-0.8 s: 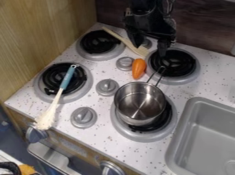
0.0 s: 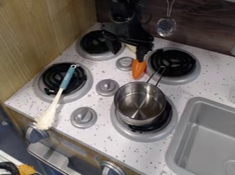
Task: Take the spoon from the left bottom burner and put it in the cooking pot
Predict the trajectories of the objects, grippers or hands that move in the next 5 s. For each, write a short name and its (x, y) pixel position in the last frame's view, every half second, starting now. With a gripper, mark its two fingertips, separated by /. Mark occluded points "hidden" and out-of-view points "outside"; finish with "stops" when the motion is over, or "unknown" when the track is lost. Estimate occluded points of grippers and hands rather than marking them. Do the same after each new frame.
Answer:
white pasta spoon with blue handle: (55, 100) (55, 100) (55, 100) (55, 100) (55, 100) (54, 101) (54, 100) (60, 100) (79, 102) (97, 88) (138, 92)
black robot gripper: (114, 54)/(140, 62) (87, 54)/(113, 63) (69, 57)/(93, 65) (62, 71)/(86, 78) (60, 76)/(83, 83) (61, 79)/(82, 85) (63, 78)/(82, 84) (70, 76)/(86, 80) (87, 73)/(97, 75) (97, 62)/(107, 63) (114, 72)/(123, 69)

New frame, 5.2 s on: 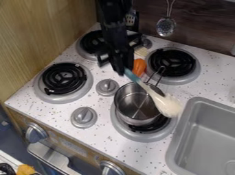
white pasta spoon with blue handle: (154, 94) (168, 107) (172, 112) (169, 117) (166, 123) (161, 122) (159, 121) (158, 119) stops
black robot gripper: (121, 75)/(130, 71) (130, 87)/(139, 83) (133, 92)/(142, 87) (132, 97)/(141, 92) (131, 101)/(141, 96) (128, 106)/(138, 100) (128, 103)/(143, 95) (128, 99)/(148, 90) (128, 88)/(152, 79) (109, 69)/(137, 64) (96, 62)/(124, 61)

